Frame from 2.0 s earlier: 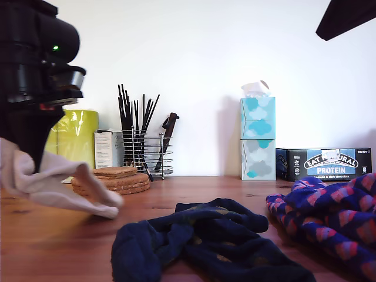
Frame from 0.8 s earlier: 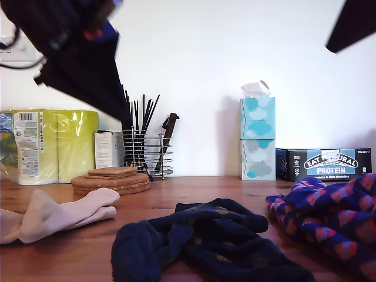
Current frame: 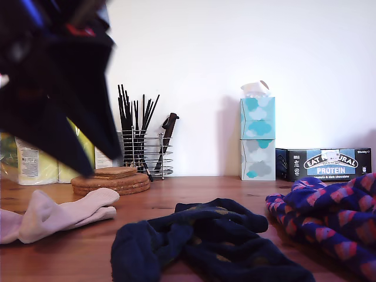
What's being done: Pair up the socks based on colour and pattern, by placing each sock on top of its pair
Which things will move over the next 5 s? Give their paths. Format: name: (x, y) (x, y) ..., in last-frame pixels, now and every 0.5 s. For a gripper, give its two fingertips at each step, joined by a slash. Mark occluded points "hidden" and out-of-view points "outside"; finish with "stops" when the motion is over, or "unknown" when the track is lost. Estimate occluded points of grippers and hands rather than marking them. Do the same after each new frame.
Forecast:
navy pineapple-patterned sock: (167, 238) (167, 238) (167, 224) (162, 132) (111, 149) (122, 145) (131, 134) (136, 123) (140, 117) (139, 118) (131, 123)
navy pineapple-patterned sock: (239, 247) (239, 247) (239, 246) (231, 244) stops
left gripper: (90, 177)/(116, 159) (105, 252)/(169, 231) (134, 230)/(147, 228) (147, 82)/(154, 77) (114, 83)/(122, 78) (120, 72)/(128, 66) (125, 58)/(133, 48) (130, 47)/(138, 37) (135, 41)/(142, 31) (135, 41)/(143, 26) (130, 50)/(140, 22)
right gripper: outside outside outside (303, 84)/(313, 92) (219, 136)/(229, 142) (137, 70)/(151, 77) (125, 46)/(134, 52) (120, 35)/(127, 41) (114, 32)/(120, 38) (110, 31)/(117, 37) (119, 31)/(126, 36)

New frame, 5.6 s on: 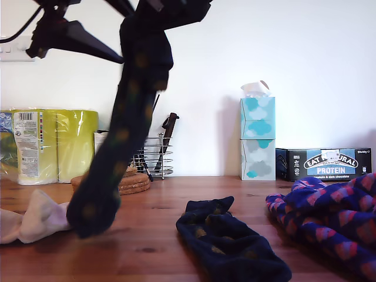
navy pineapple-patterned sock: (122, 129) (146, 128) (171, 126) (195, 125) (213, 155) (231, 178) (224, 193) (220, 210) (215, 227) (213, 238) (213, 238)
left gripper: (123, 61)/(136, 16) outside outside outside outside outside outside outside outside (31, 132)/(49, 127) (24, 198)/(58, 191)
right gripper: (130, 31)/(136, 36) (154, 38)/(159, 42) (178, 46)/(183, 49) (201, 53)/(207, 55) (226, 94)/(232, 95) (237, 122)/(245, 125) (224, 109)/(235, 114) (229, 80)/(238, 86) (234, 51)/(242, 59) (248, 26)/(255, 35) (264, 13)/(271, 22)

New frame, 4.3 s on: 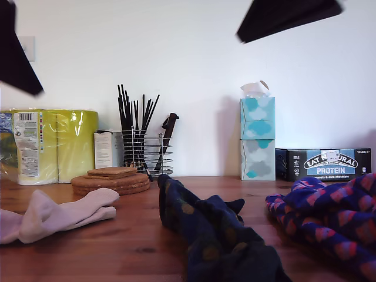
pale pink sock: (61, 214) (61, 214) (61, 214) (76, 173) (41, 171) (40, 144) (31, 169) (35, 202) (39, 214) (42, 213) (46, 215)
left gripper: (35, 96)/(43, 92) (25, 187)/(57, 179) (24, 214)/(60, 209) (59, 156)/(65, 156) (5, 150)/(12, 150) (13, 115)/(19, 115) (4, 130)/(5, 130) outside (0, 150)/(0, 149) (4, 166)/(5, 165) (9, 193)/(14, 192)
right gripper: (237, 34)/(244, 43) (264, 13)/(271, 22) (264, 13)/(271, 22) (267, 21)/(274, 31) (264, 19)/(272, 29) (262, 17)/(270, 28) (262, 17)/(270, 28) (261, 16)/(269, 27) (260, 15)/(268, 26) (263, 16)/(272, 28) (270, 20)/(279, 32)

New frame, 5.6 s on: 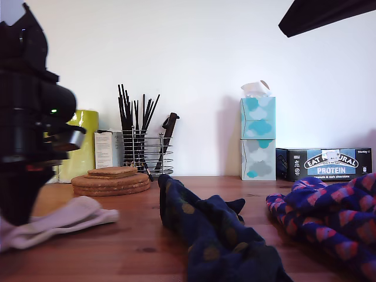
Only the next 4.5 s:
pale pink sock: (52, 217) (82, 227) (106, 234) stops
pale pink sock: (49, 231) (59, 236) (68, 241) stops
left gripper: (16, 226)/(24, 224) (57, 222)/(66, 220) (93, 199)/(102, 197) (104, 117)/(110, 114) (79, 94)/(84, 89) (35, 62)/(39, 56) outside outside outside outside
right gripper: (278, 25)/(288, 37) (281, 18)/(290, 30) (285, 14)/(293, 25) (306, 22)/(311, 29) (360, 45)/(362, 51) outside outside outside outside outside

